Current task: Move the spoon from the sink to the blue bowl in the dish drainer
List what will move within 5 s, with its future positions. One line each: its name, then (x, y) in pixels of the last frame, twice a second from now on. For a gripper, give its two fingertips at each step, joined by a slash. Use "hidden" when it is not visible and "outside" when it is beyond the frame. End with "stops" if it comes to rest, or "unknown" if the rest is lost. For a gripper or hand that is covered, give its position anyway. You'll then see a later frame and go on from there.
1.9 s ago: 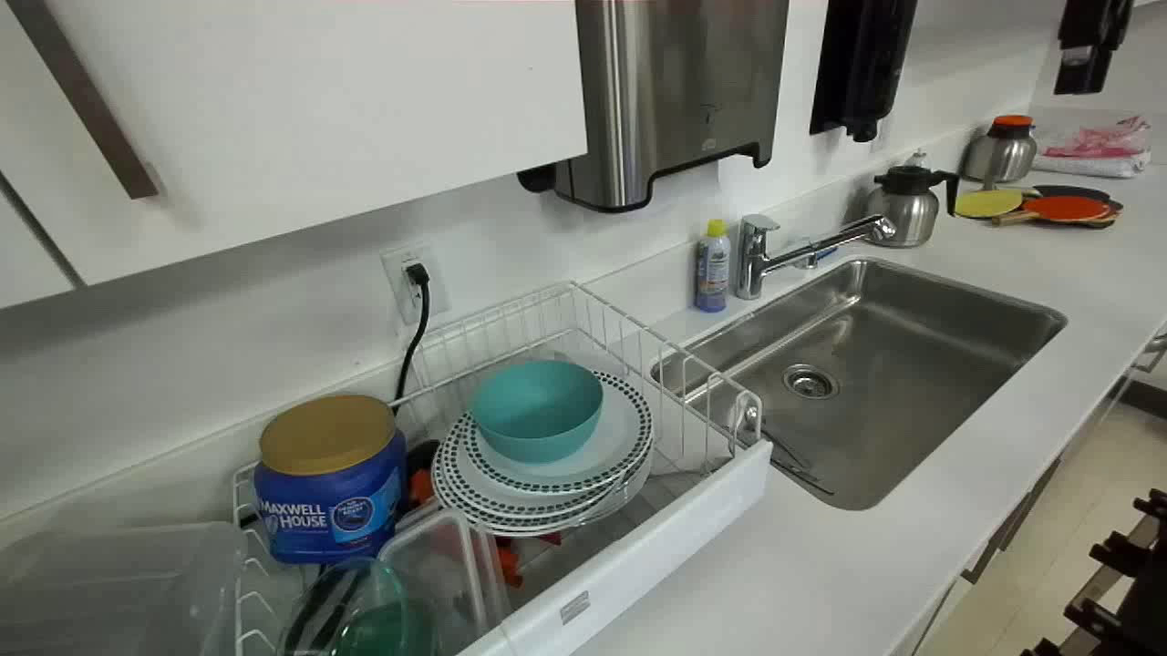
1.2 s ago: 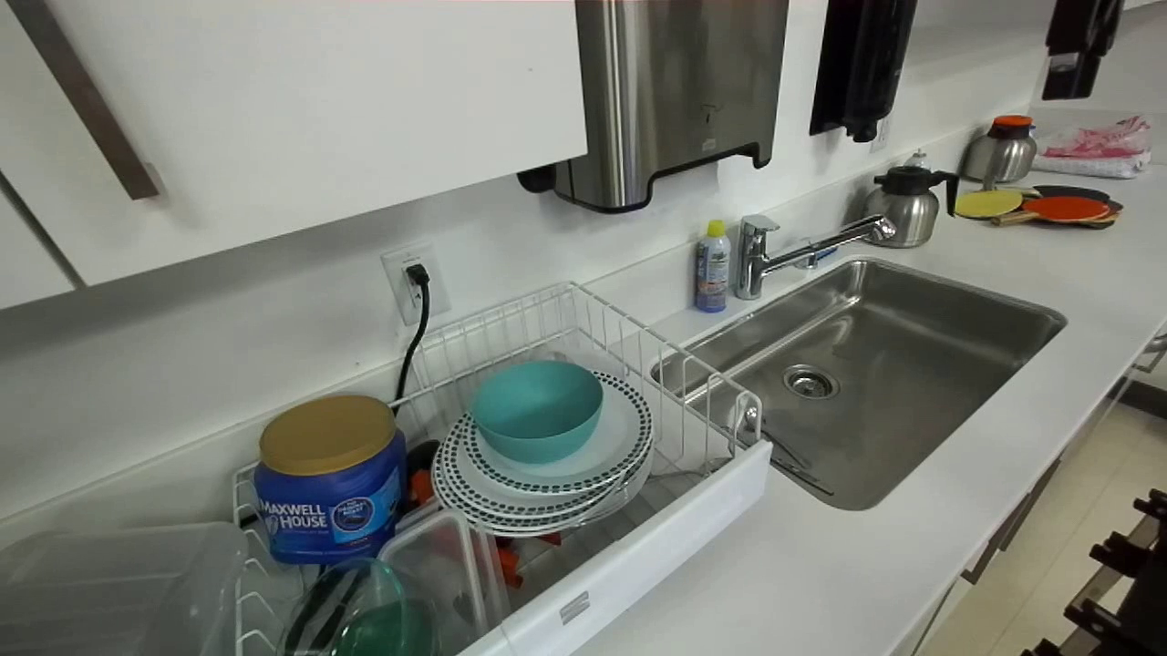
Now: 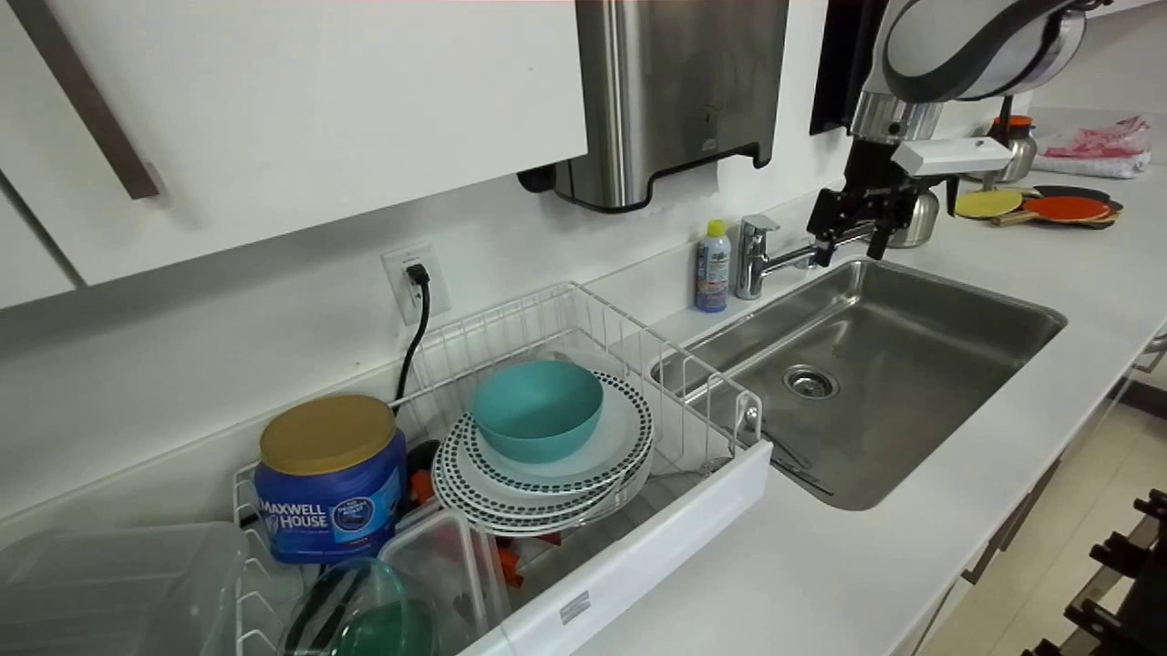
metal spoon: (786, 461) (786, 461) (786, 461) (786, 461) (786, 461) (786, 461) (786, 461) (786, 461) (784, 458) (778, 440) (785, 402)
gripper: (870, 256)/(823, 263) (866, 267)/(819, 275) (836, 348)/(794, 361) (834, 398)/(793, 412) (830, 397)/(789, 412) (815, 414)/(777, 429) (801, 425)/(767, 439) (792, 427)/(765, 439) (774, 430)/(765, 434) (770, 431)/(767, 432) (784, 399)/(781, 400)

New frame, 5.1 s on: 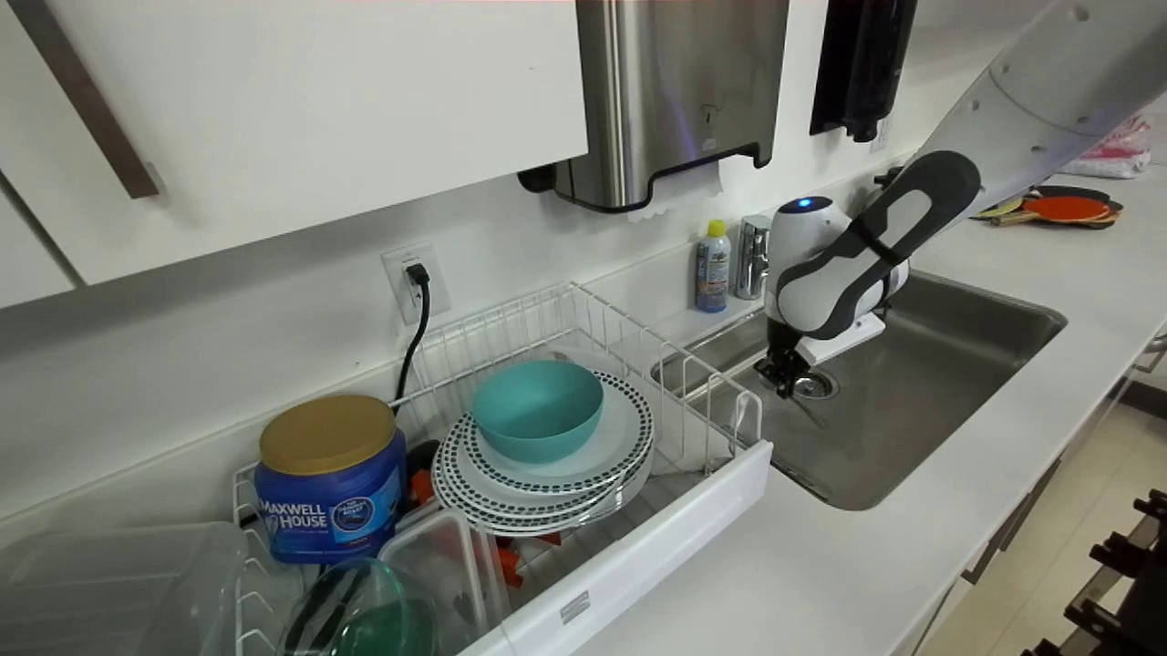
metal spoon: (790, 395) (799, 347) (779, 302) (750, 306) (709, 306) (612, 301) (563, 313) (538, 339) (532, 369) (527, 399) (528, 402)
gripper: (787, 392)/(783, 394) (794, 341)/(791, 343) (767, 295)/(765, 297) (735, 301)/(733, 305) (712, 298)/(710, 301) (595, 291)/(593, 294) (554, 303)/(551, 306) (528, 328)/(525, 330) (526, 358)/(523, 361) (534, 365)/(528, 374) (529, 331)/(508, 363)

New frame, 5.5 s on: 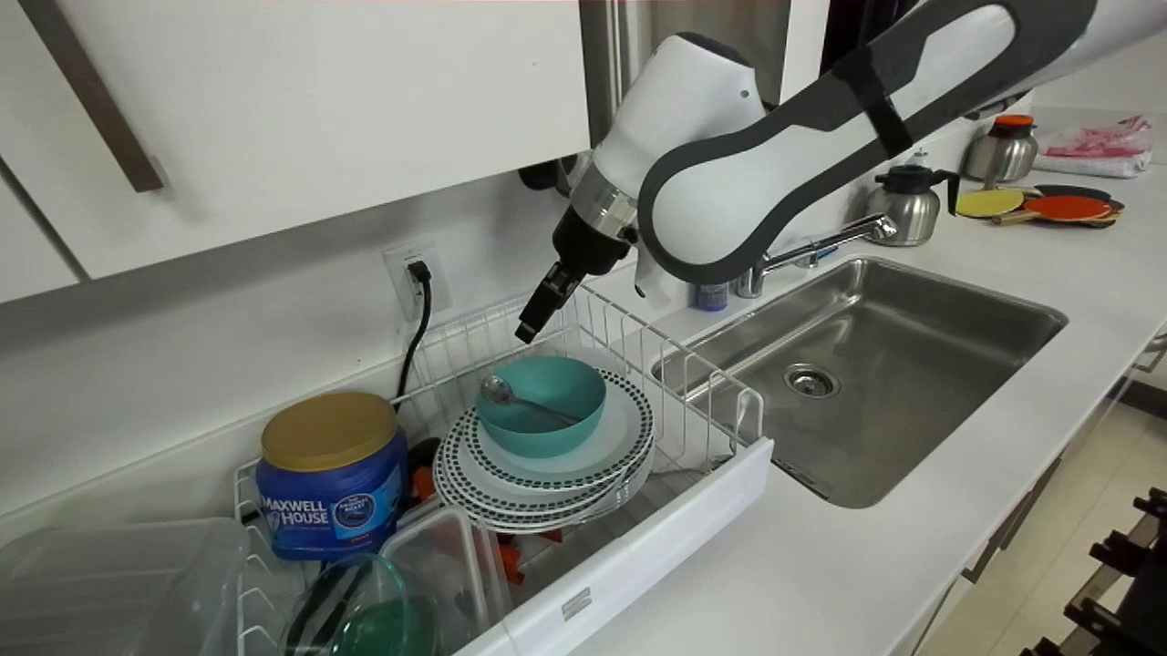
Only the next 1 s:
gripper: (551, 301)/(524, 337) (594, 289)/(569, 323) (669, 265)/(651, 302)

